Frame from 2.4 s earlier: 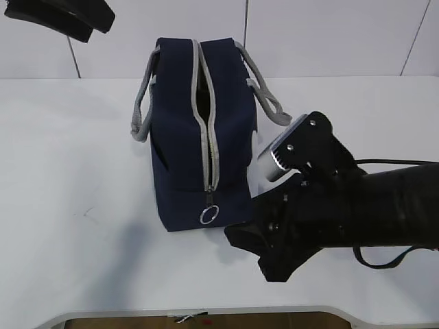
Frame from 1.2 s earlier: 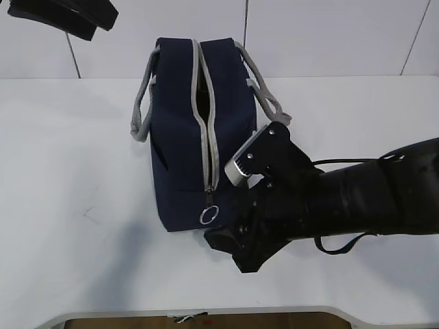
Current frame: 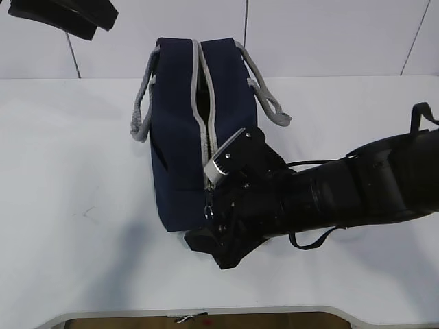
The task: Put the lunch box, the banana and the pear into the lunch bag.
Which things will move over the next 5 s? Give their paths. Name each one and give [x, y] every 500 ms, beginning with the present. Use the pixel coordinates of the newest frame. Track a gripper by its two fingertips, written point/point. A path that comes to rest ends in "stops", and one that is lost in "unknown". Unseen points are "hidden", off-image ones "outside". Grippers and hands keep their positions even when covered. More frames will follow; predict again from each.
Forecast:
navy lunch bag with grey handles: [202, 134] [202, 134] [202, 134] [202, 134] [202, 134] [202, 134] [202, 131] [200, 129] [194, 125] stops
robot's left gripper: [95, 31]/[112, 22] [95, 31]/[112, 22] [96, 31]/[111, 22] [97, 30]/[111, 22] [97, 30]/[111, 22] [83, 36]/[99, 30] [78, 38]/[93, 33] [90, 80]/[106, 77] [94, 125]/[112, 127] [95, 150]/[115, 154] [101, 165]/[117, 170]
robot's right gripper: [189, 243]/[211, 214] [196, 238]/[211, 218] [202, 233]/[211, 221] [205, 226]/[207, 223] [209, 222]/[209, 221] [206, 195]/[207, 194] [210, 184]/[211, 184] [201, 147]/[202, 146] [185, 95]/[186, 95] [182, 84]/[183, 84] [182, 83]/[183, 83]

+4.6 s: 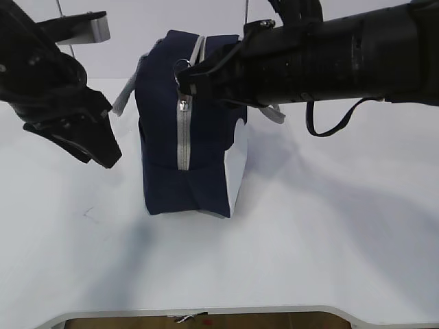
robot's left gripper: [97, 155]/[117, 160] [93, 175]/[109, 182] [85, 202]/[98, 207] [58, 144]/[74, 150] [49, 173]/[65, 181] [95, 175]/[110, 184] [124, 161]/[145, 175] [151, 163]/[173, 178] [157, 154]/[180, 166] [168, 163]/[170, 163] [164, 170]/[165, 171]
robot's right gripper: [182, 84]/[183, 84] [182, 83]/[183, 83] [182, 83]/[183, 83] [182, 83]/[183, 83] [182, 82]/[183, 82] [182, 82]/[183, 81] [182, 81]/[183, 81] [182, 81]/[183, 81] [182, 81]/[183, 81] [182, 81]/[183, 81] [181, 70]/[182, 70]

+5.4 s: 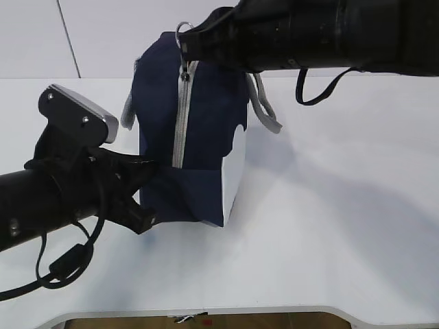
navy lunch bag with grey handles: [191, 128] [186, 132] [181, 136] [175, 140] [170, 141] [165, 144] [160, 146] [157, 148] stops
robot's left gripper: [162, 168]/[163, 169] [153, 178]/[154, 179] [144, 183]/[145, 184] [133, 193]/[134, 194] [127, 196]/[128, 196] [118, 192]/[122, 195] [76, 164]/[109, 177] [47, 68]/[79, 69] [97, 57]/[125, 58] [116, 75]/[137, 75] [131, 99]/[152, 96]
robot's right gripper: [184, 47]/[186, 47] [183, 28]/[184, 28] [194, 30]/[195, 30] [187, 8]/[188, 8] [206, 17]/[207, 17] [194, 12]/[195, 12] [181, 11]/[182, 11] [176, 10]/[177, 10] stops

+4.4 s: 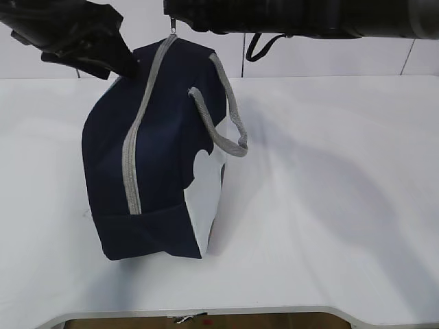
navy lunch bag with grey handles: [157, 148] [160, 150] [152, 149] [148, 149] [145, 149] [144, 153] [143, 158] stops
robot's left gripper: [114, 71]/[136, 70] [129, 96]/[150, 94] [138, 101]/[140, 101] [121, 88]/[122, 88] [122, 87]/[123, 88] [119, 86]/[119, 86] [117, 87]/[118, 87] [116, 88]/[117, 89] [116, 88]/[117, 89] [116, 89]/[117, 90] [113, 90]/[118, 93]
robot's right gripper: [176, 10]/[177, 10] [176, 11]/[177, 11] [175, 10]/[176, 11] [183, 11]/[184, 11] [195, 20]/[196, 20] [207, 47]/[208, 47] [212, 68]/[212, 68] [211, 75]/[212, 75] [211, 77]/[212, 77] [210, 76]/[219, 77] [212, 50]/[228, 47]

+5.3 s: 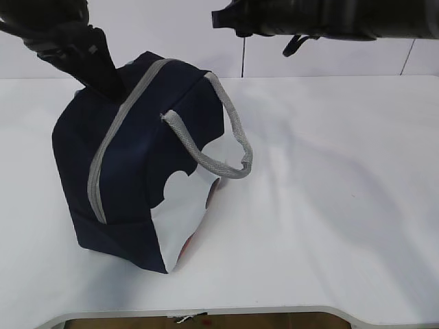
robot's left gripper: [109, 88]/[121, 94] [108, 85]/[123, 91] [87, 57]/[106, 61] [82, 58]/[101, 63] [76, 58]/[96, 63] [60, 43]/[81, 48] [46, 29]/[68, 33] outside outside stops
robot's right gripper: [226, 18]/[244, 14] outside outside outside outside [251, 46]/[270, 40] [269, 129]/[285, 118] [297, 144]/[313, 131] [324, 170]/[339, 156] [362, 186]/[379, 172] [435, 138]/outside

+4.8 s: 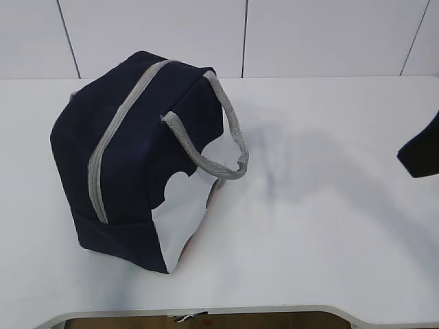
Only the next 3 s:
robot's right gripper: [400, 165]/[418, 150] outside outside stops

